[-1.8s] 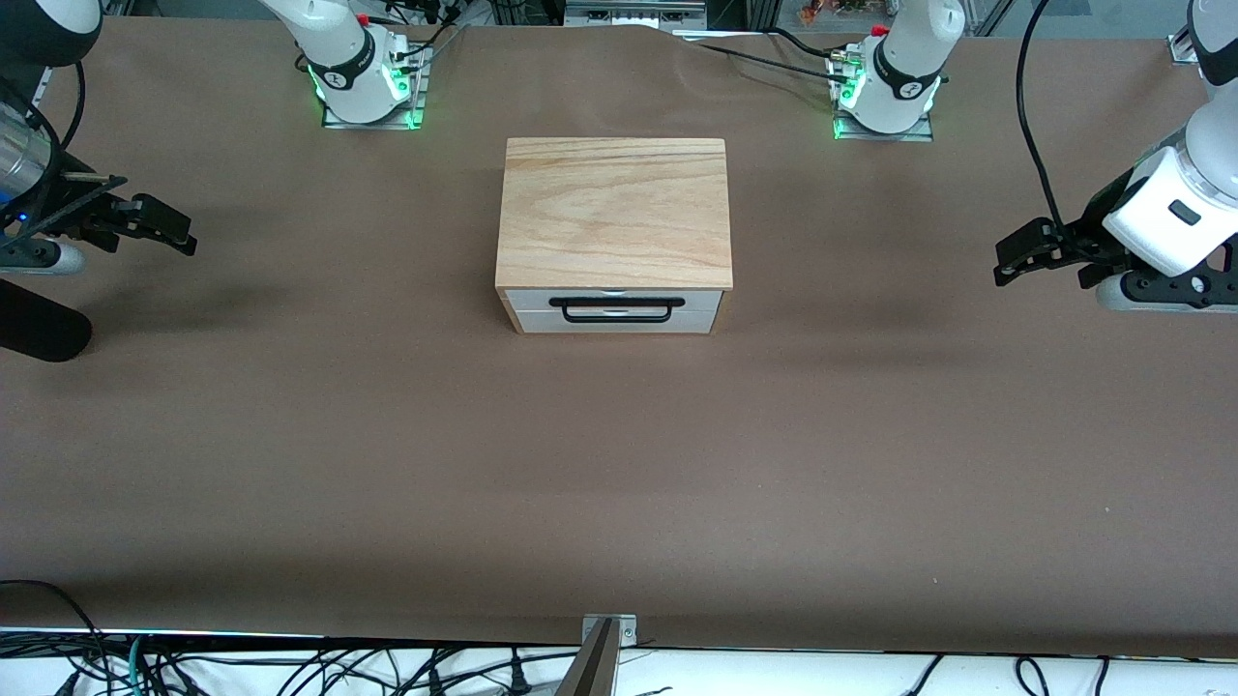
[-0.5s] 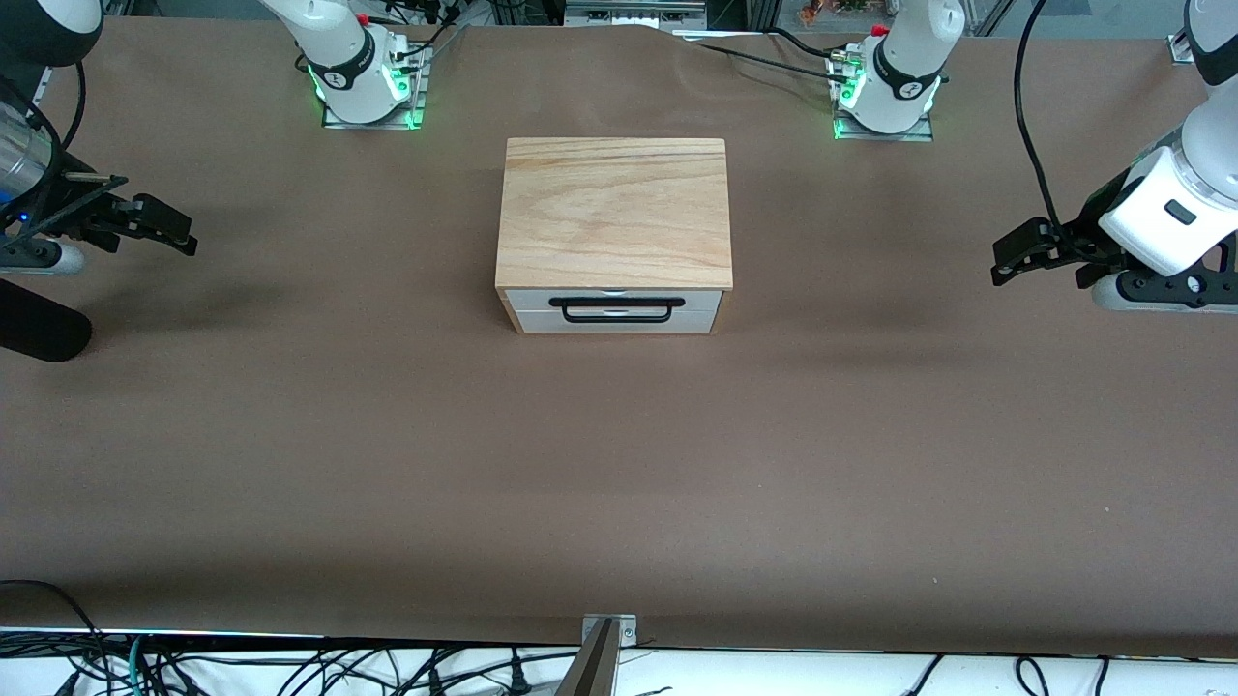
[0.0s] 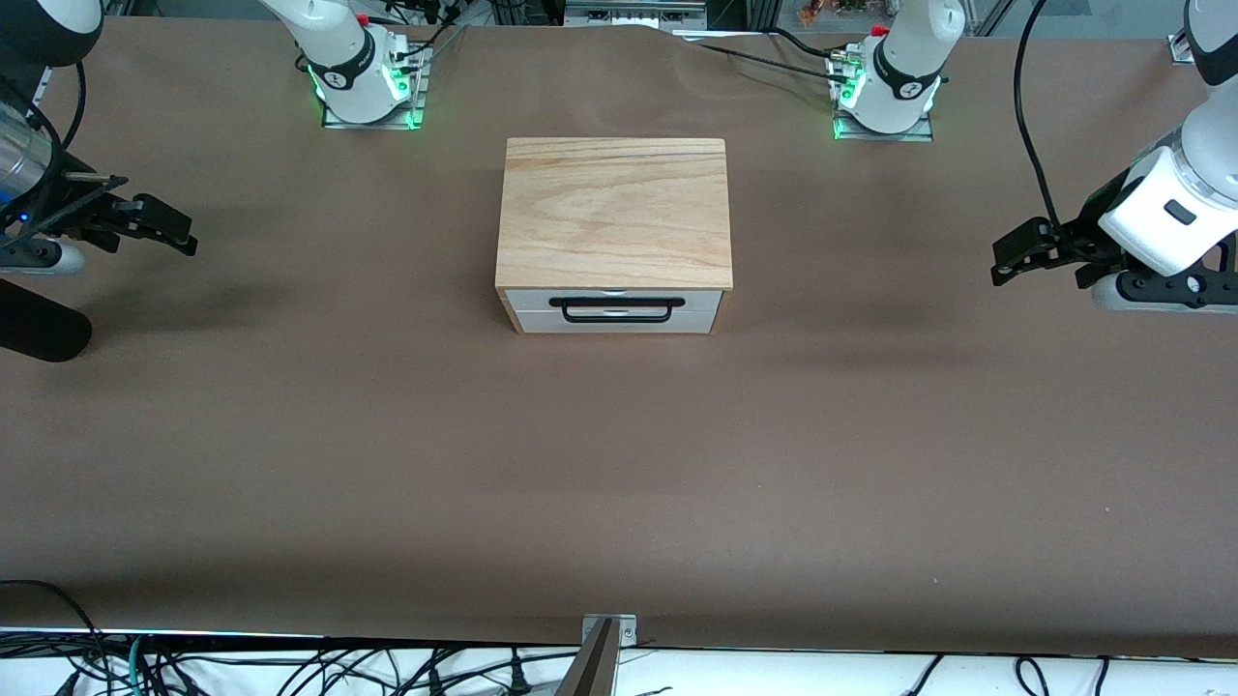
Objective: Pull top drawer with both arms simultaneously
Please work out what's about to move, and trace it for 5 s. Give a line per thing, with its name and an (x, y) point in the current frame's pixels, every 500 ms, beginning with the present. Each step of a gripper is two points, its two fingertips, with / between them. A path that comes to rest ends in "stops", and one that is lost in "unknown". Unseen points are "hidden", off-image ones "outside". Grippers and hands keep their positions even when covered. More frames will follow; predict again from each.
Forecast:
robot's left gripper: (997, 276)/(1074, 279) (997, 276)/(1074, 279) (996, 276)/(1074, 279) (972, 288)/(1047, 292) (825, 322)/(882, 331) (715, 331)/(748, 349) (679, 327)/(691, 349) (655, 299)/(661, 323) (655, 304)/(660, 322) stops
robot's right gripper: (121, 244)/(189, 248) (121, 244)/(190, 248) (131, 242)/(199, 245) (218, 256)/(272, 255) (353, 289)/(383, 275) (460, 324)/(470, 307) (548, 326)/(551, 312) (561, 324)/(567, 311) stops

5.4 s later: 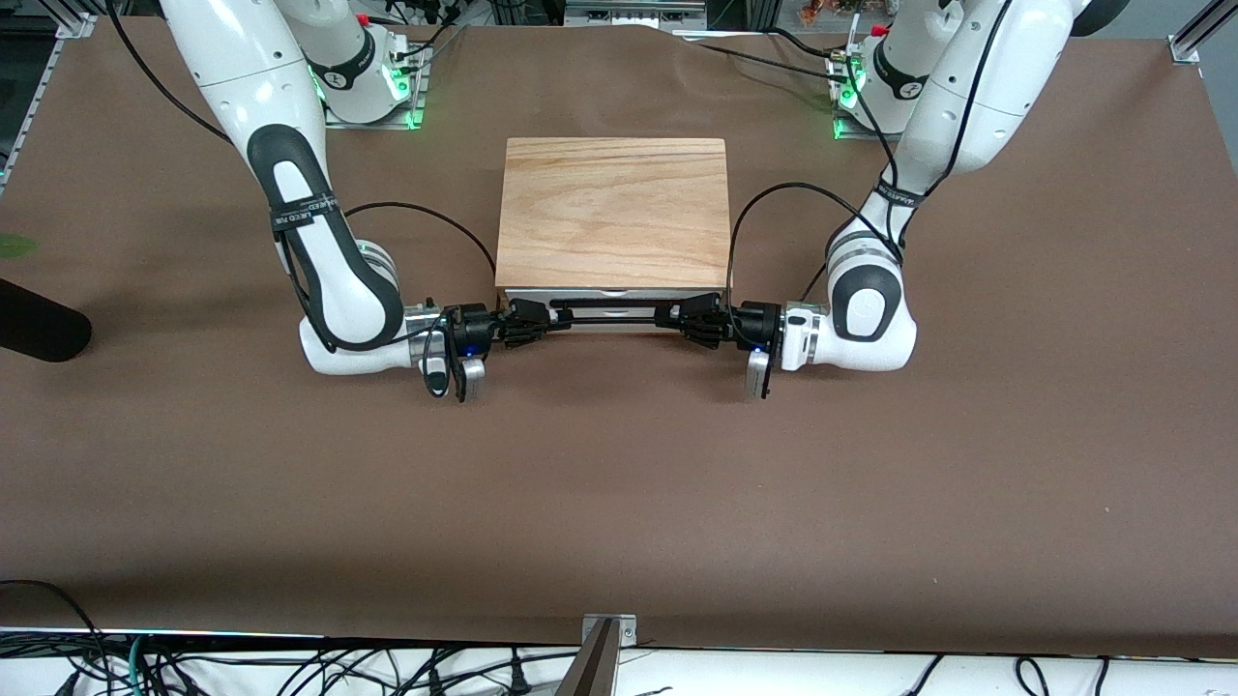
wooden top drawer with white front and black handle: (615, 236) (615, 246) (615, 273) (615, 312) (616, 333) stops
robot's left gripper: (655, 314)/(656, 319) (656, 317)/(657, 323) (658, 354)/(659, 359) (660, 395)/(661, 399) (663, 416)/(665, 420) (680, 431)/(686, 444) (712, 424)/(731, 445) (849, 404)/(889, 437) (996, 390)/(1066, 428) (1076, 331)/(1163, 346) (1075, 269)/(1155, 273)
robot's right gripper: (570, 322)/(572, 317) (571, 326)/(573, 322) (570, 365)/(572, 360) (567, 407)/(569, 403) (555, 425)/(559, 416) (538, 429)/(547, 405) (472, 435)/(494, 402) (329, 401)/(369, 362) (175, 323)/(231, 284) (146, 266)/(213, 246) (89, 226)/(162, 226)

